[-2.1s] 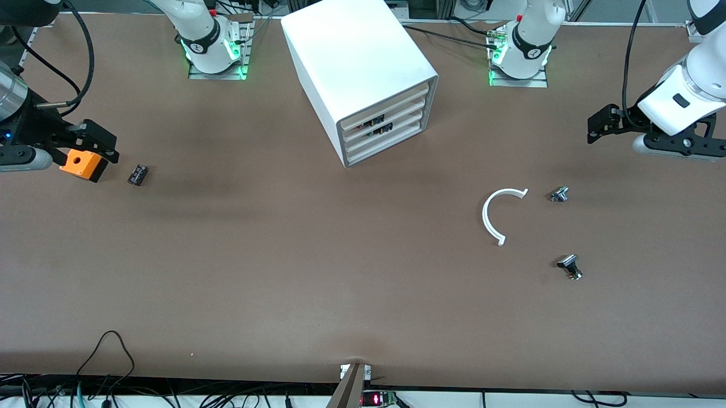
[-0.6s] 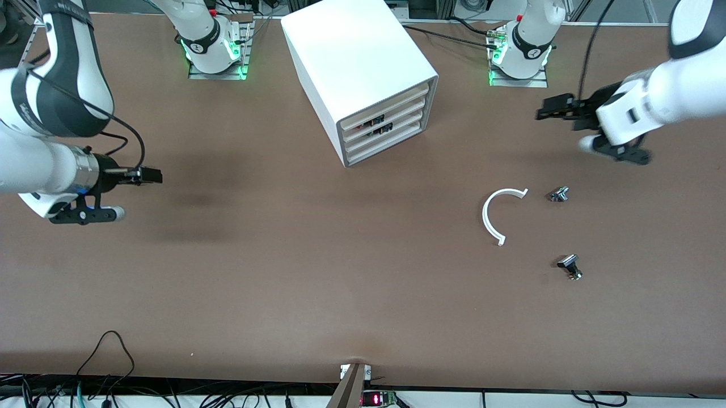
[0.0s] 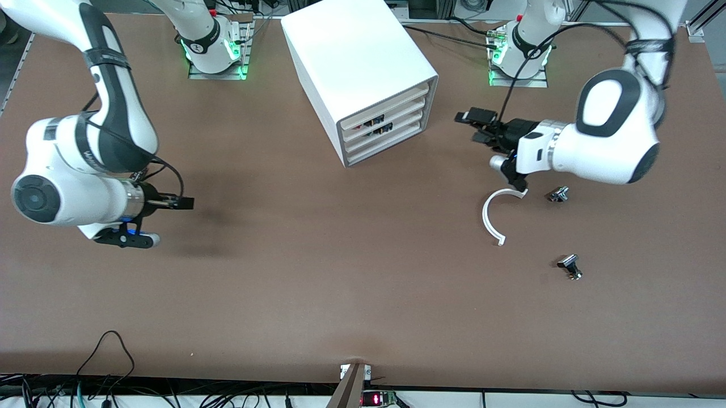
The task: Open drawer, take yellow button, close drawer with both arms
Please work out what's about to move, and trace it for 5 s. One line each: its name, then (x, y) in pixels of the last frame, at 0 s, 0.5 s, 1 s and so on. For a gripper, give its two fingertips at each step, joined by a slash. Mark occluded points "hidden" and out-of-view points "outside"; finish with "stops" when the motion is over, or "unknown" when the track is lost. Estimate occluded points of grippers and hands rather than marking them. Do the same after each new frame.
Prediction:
white top drawer: (374, 83) (374, 83) (374, 83) (374, 83) (374, 83) (392, 113) (404, 132) stops
robot's left gripper: (456, 117)/(471, 136) (421, 109)/(429, 130) (405, 96)/(412, 115) (400, 94)/(405, 109) (398, 98)/(399, 102) (425, 132)/(426, 136) (436, 152)/(437, 157) (454, 150)/(462, 169) (482, 150)/(502, 171) (523, 168)/(554, 189) (529, 185)/(566, 205)
robot's right gripper: (156, 198)/(190, 202) (191, 198)/(221, 212) (213, 198)/(240, 216) (233, 202)/(255, 219) (247, 205)/(272, 226) (273, 203)/(295, 229) (325, 182)/(346, 211) (370, 149)/(388, 179) (395, 135)/(410, 164) (400, 135)/(413, 162) (407, 142)/(413, 155)

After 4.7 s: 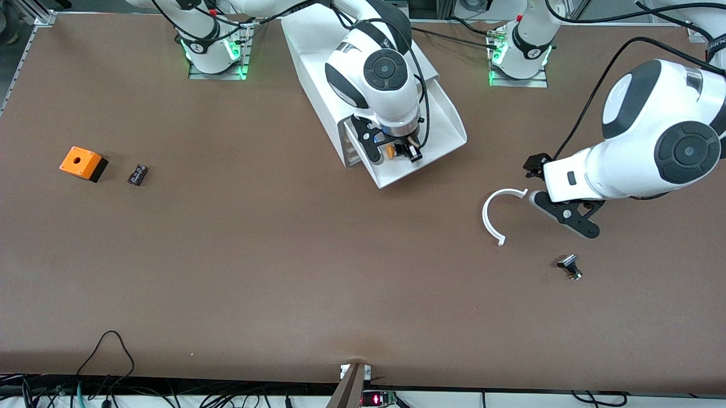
white top drawer: (405, 134) (405, 134) (405, 134) (405, 134) (403, 131) (394, 115) (383, 98) (376, 86) stops
yellow push button with black body: (404, 147) (399, 147) (315, 181) (217, 220) (162, 242) (161, 246) (166, 244) stops
robot's left gripper: (529, 174)/(564, 196) (526, 193)/(565, 205) (489, 208)/(527, 208) (441, 206)/(475, 199) (416, 178)/(448, 171) (401, 159)/(432, 152) (387, 139)/(419, 135) (379, 126)/(410, 122) (378, 123)/(409, 119) (377, 122)/(408, 118) (386, 129)/(418, 124)
robot's right gripper: (404, 140)/(413, 158) (405, 142)/(411, 155) (331, 167)/(344, 177) (214, 210)/(230, 214) (150, 233)/(167, 233) (159, 241)/(174, 241) (162, 238)/(175, 239) (161, 237)/(178, 238) (146, 247)/(177, 249) (132, 236)/(167, 238) (107, 211)/(146, 212)

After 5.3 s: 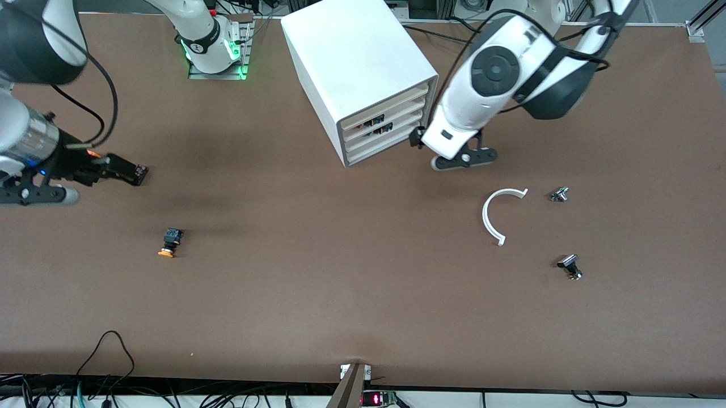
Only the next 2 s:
robot's left gripper: (420, 145)/(456, 139) (496, 159)/(536, 160) (536, 160)/(577, 167) (571, 157)/(617, 164) (591, 147)/(636, 154)
robot's right gripper: (92, 181)/(133, 181) (54, 127)/(101, 130) (47, 95)/(94, 99) (53, 97)/(98, 101) (56, 99)/(101, 103)

